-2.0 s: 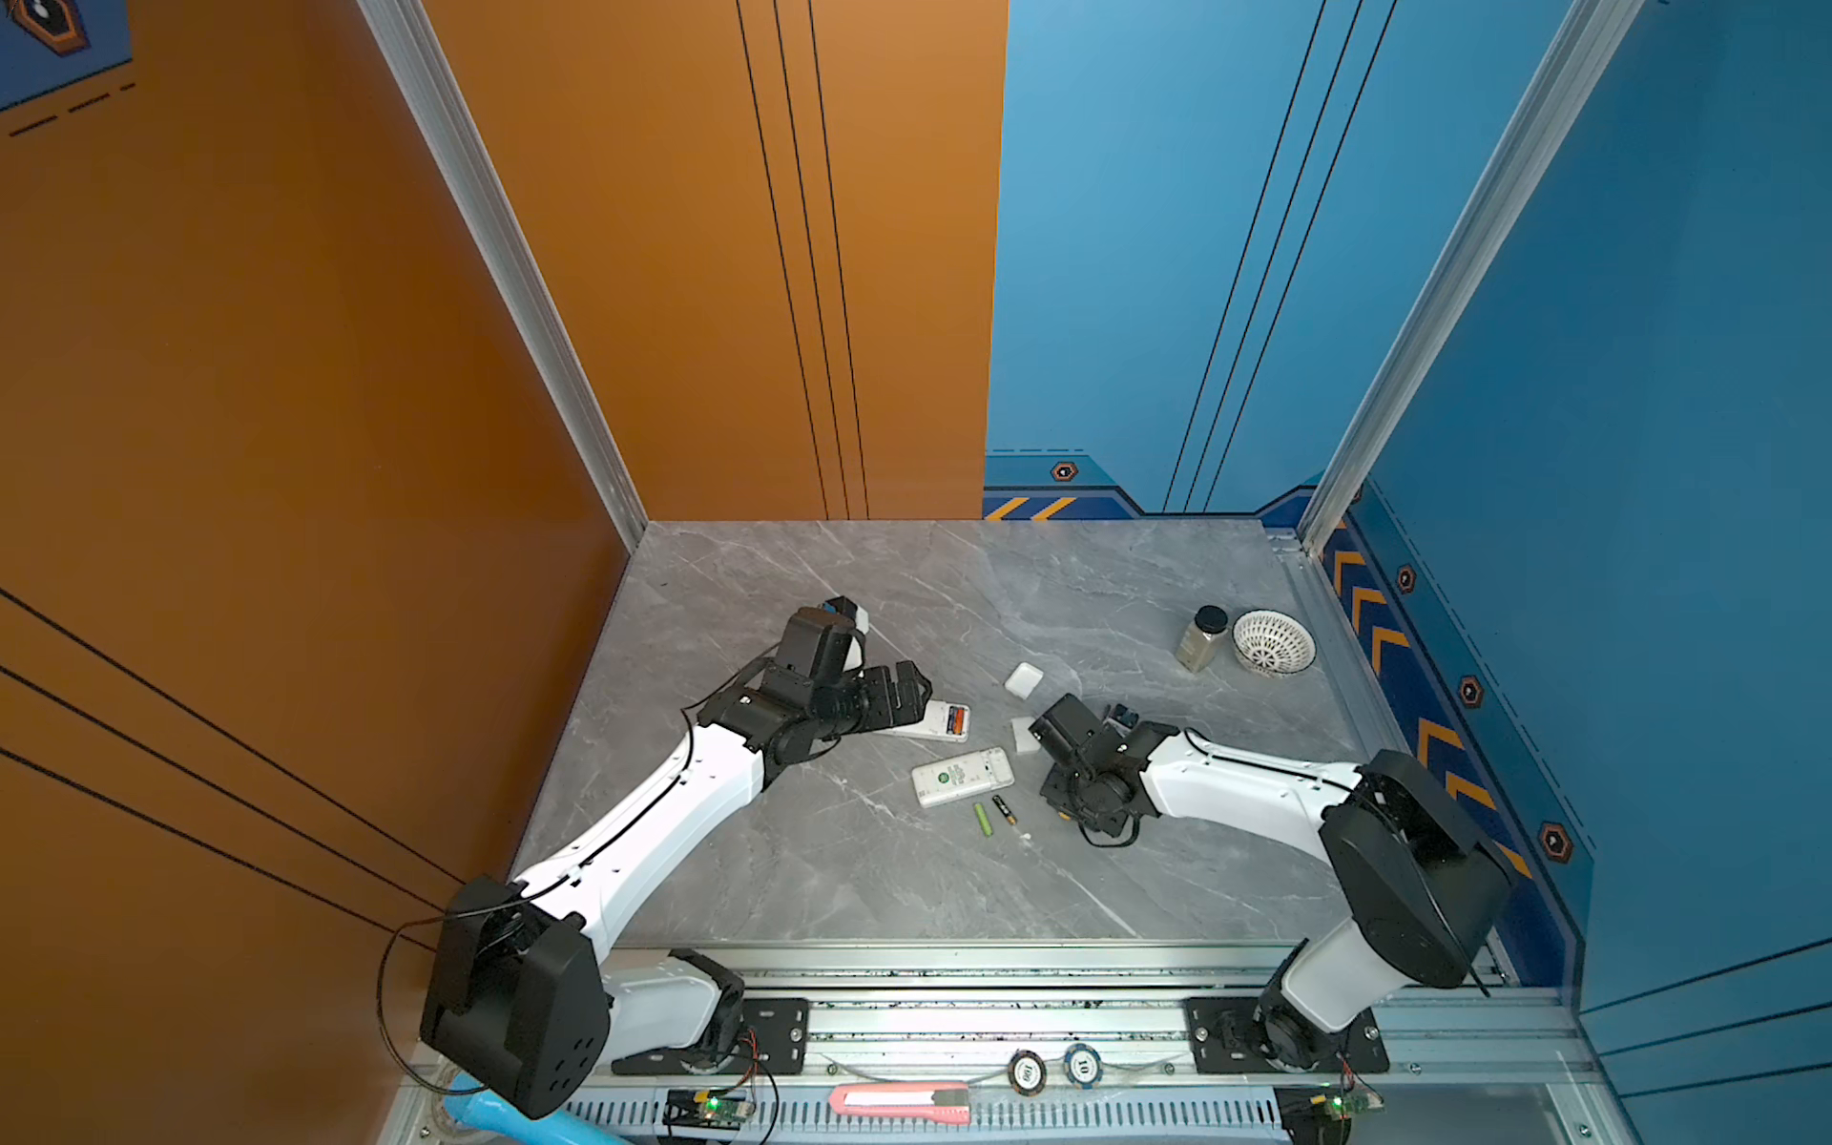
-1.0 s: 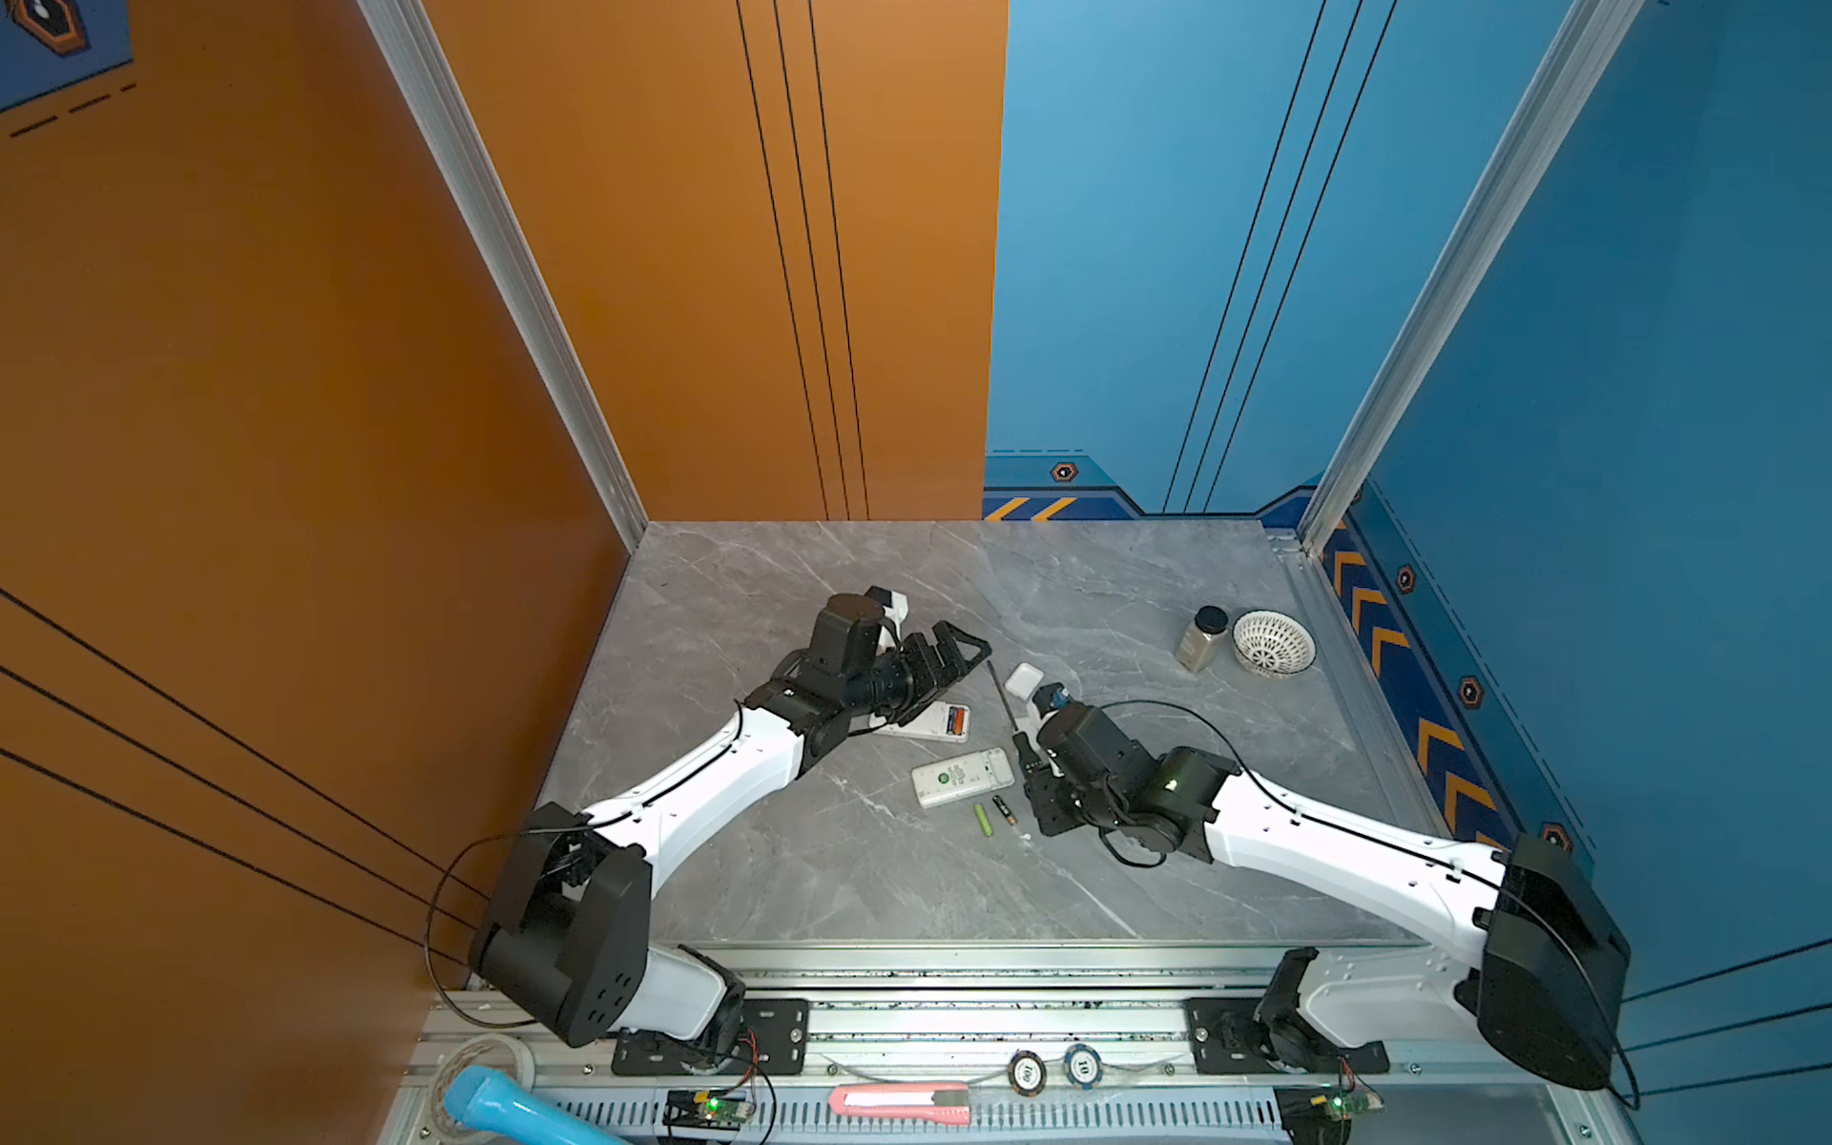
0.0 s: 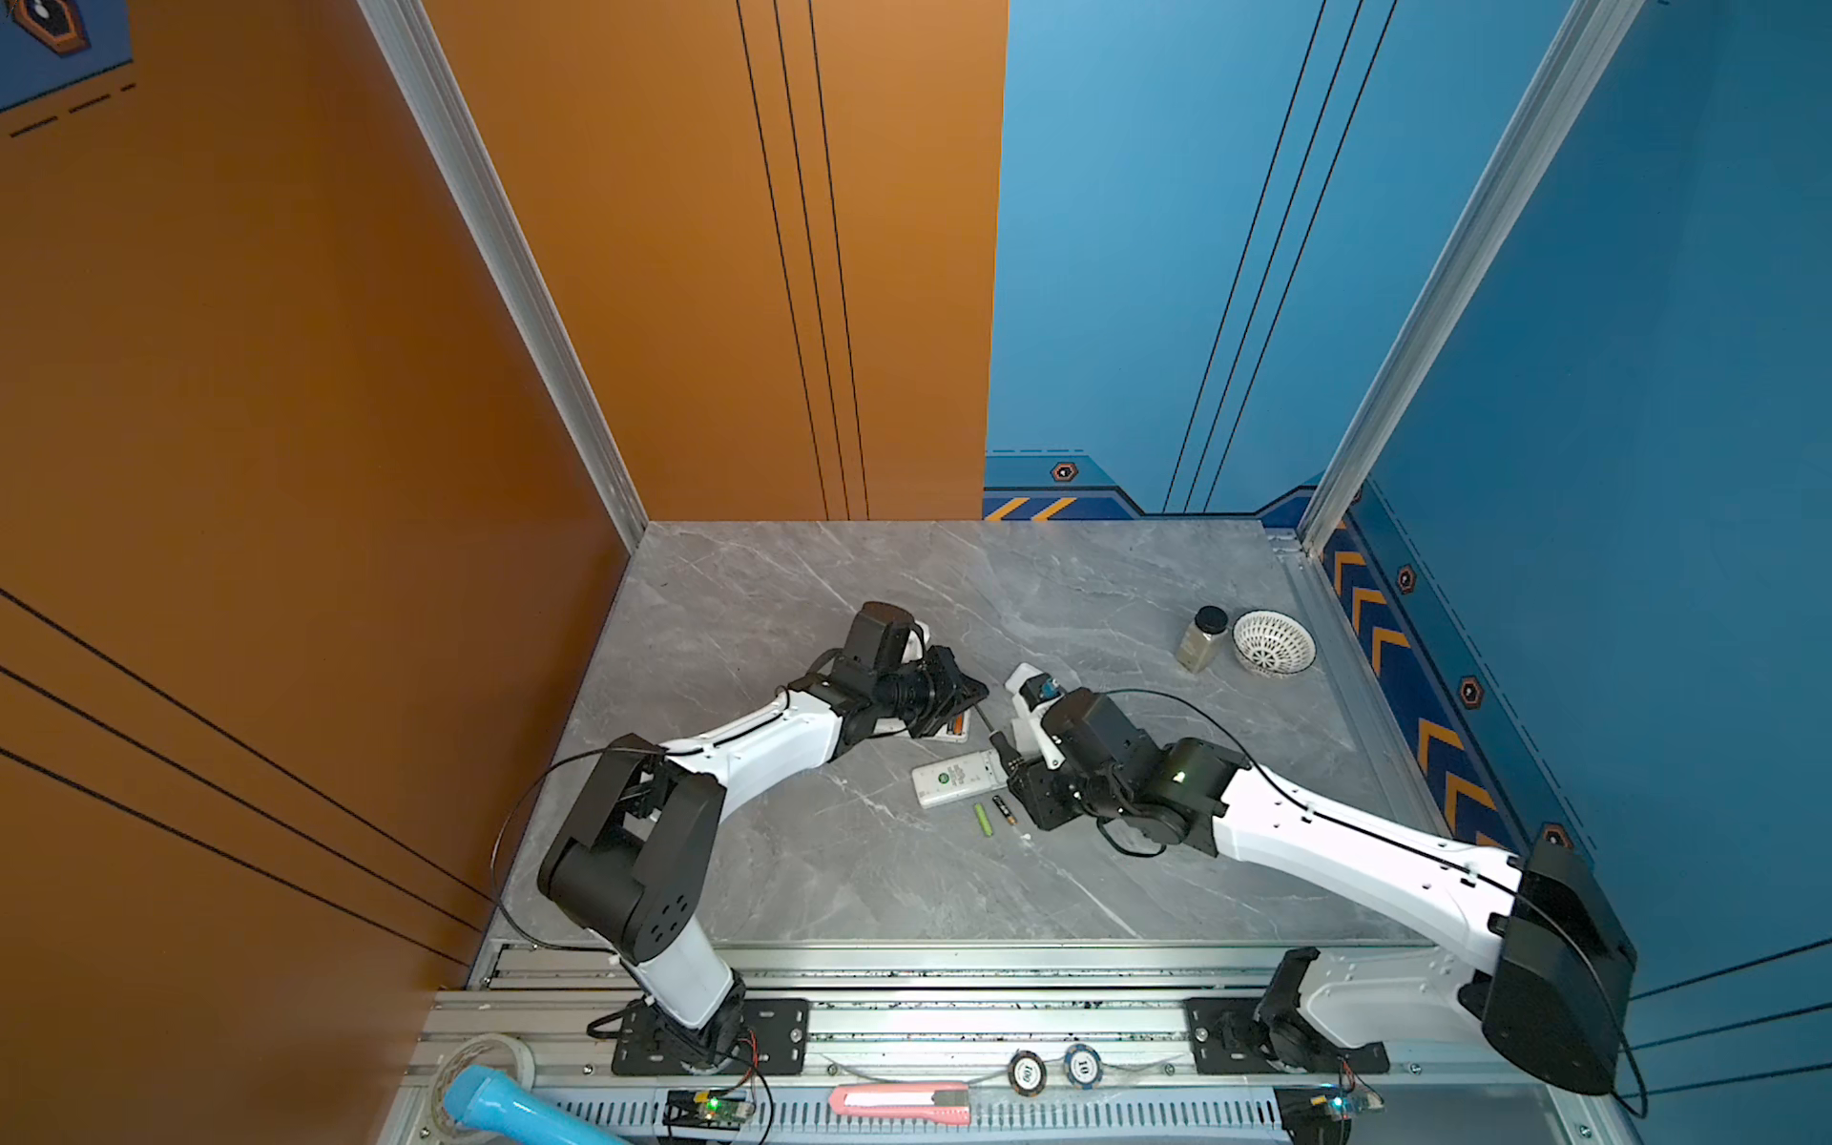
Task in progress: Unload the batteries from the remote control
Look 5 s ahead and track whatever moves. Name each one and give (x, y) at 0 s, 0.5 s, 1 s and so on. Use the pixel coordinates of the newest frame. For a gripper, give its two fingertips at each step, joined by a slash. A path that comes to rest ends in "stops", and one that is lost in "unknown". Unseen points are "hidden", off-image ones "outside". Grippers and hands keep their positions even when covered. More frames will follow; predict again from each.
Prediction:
black and yellow screwdriver: (1002, 744) (1015, 699) (1030, 684) (1030, 684) (1025, 680) (1011, 676) (1060, 658) (1058, 660) (1047, 673) (1040, 682) (1028, 691)
robot's left gripper: (985, 692)/(986, 690) (980, 654)/(980, 651) (993, 644)/(993, 642) (996, 649)/(996, 646) (995, 649)/(995, 647) (978, 670)/(977, 623) (910, 617)/(950, 584) (883, 683)/(915, 723) (885, 695)/(901, 747) (886, 698)/(897, 740) (895, 711)/(902, 733)
robot's right gripper: (1010, 785)/(1037, 773) (1048, 691)/(1099, 695) (1013, 703)/(1059, 705) (1009, 691)/(1050, 694) (1010, 683)/(1033, 684) (1005, 683)/(1018, 685) (1060, 646)/(1077, 652) (1050, 664)/(1066, 670) (1040, 681)/(1056, 686) (1031, 688)/(1047, 693) (1025, 694)/(1042, 699)

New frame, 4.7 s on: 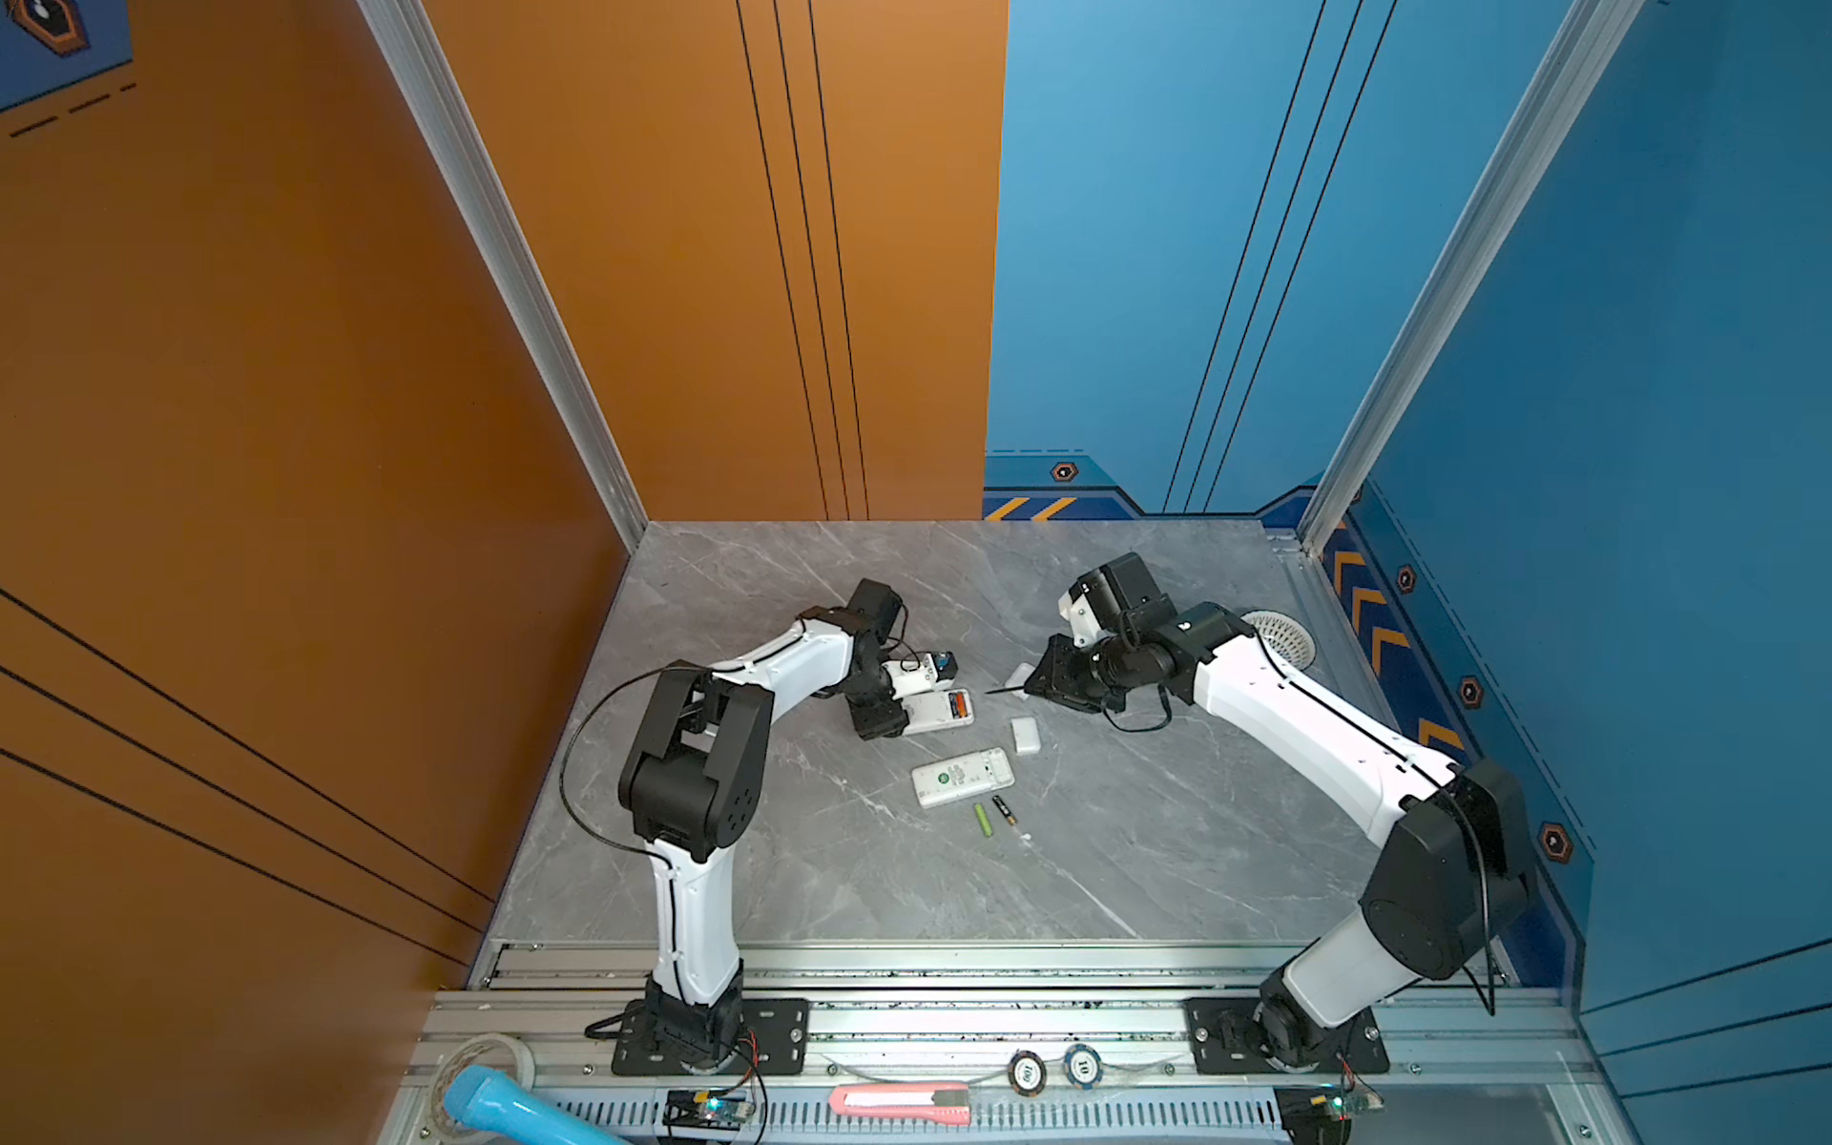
black and yellow screwdriver: (1036, 684) (1022, 696) (1014, 701) (1012, 701) (1006, 699) (999, 696) (1002, 696) (999, 696) (992, 712) (981, 725) (974, 720)
robot's right gripper: (1027, 688)/(1043, 693) (1012, 705)/(1029, 711) (1000, 704)/(1017, 708) (999, 705)/(1016, 710) (989, 699)/(1007, 703) (982, 701)/(1000, 705) (988, 707)/(1007, 710) (987, 707)/(1005, 710) (982, 721)/(1000, 721) (972, 729)/(990, 728) (963, 721)/(980, 719)

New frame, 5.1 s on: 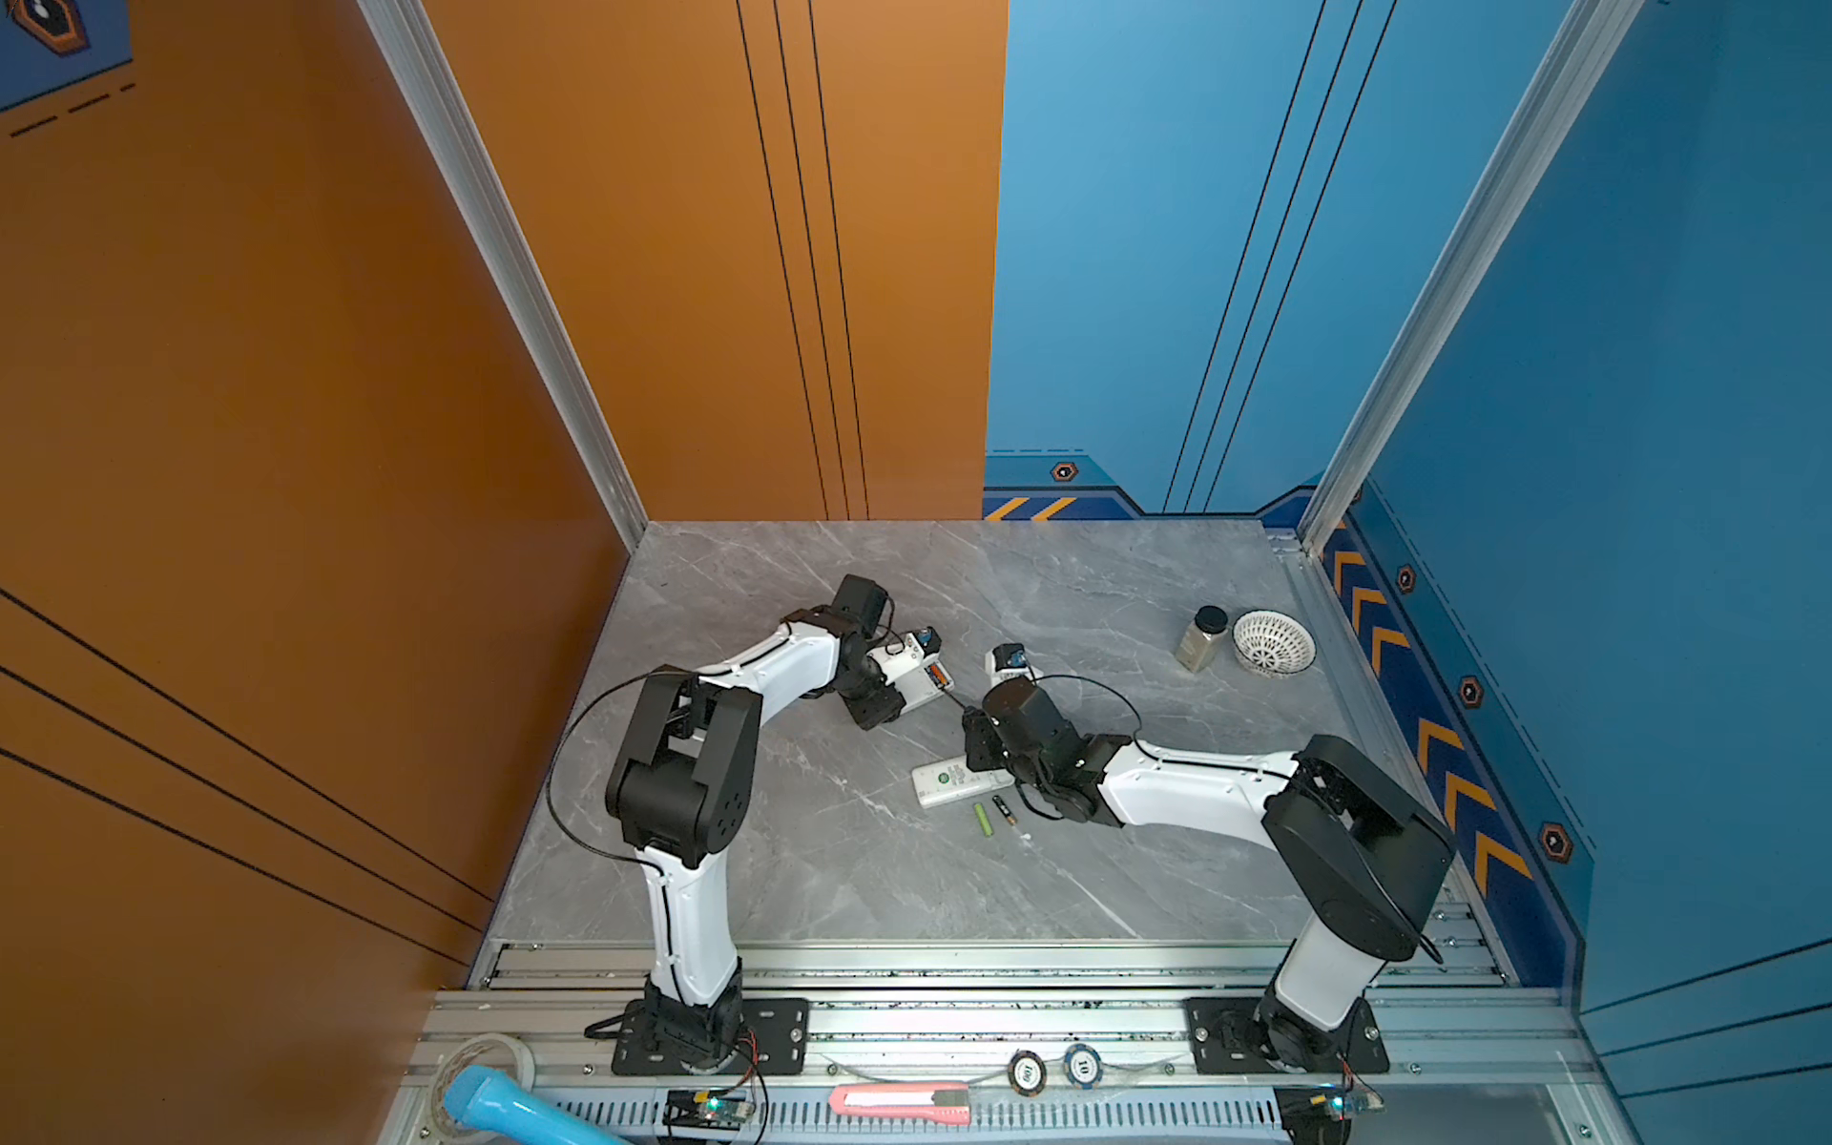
white remote control with orange batteries: (910, 693) (910, 693) (910, 693) (910, 693) (934, 716) stops
black and yellow screwdriver: (973, 718) (973, 716) (976, 716) (979, 716) (985, 681) (1014, 668) (1010, 707) stops
robot's right gripper: (963, 720)/(980, 718) (962, 712)/(979, 710) (964, 711)/(981, 710) (967, 712)/(984, 711) (968, 673)/(984, 673) (1021, 650)/(1037, 654) (990, 706)/(1007, 710) stops

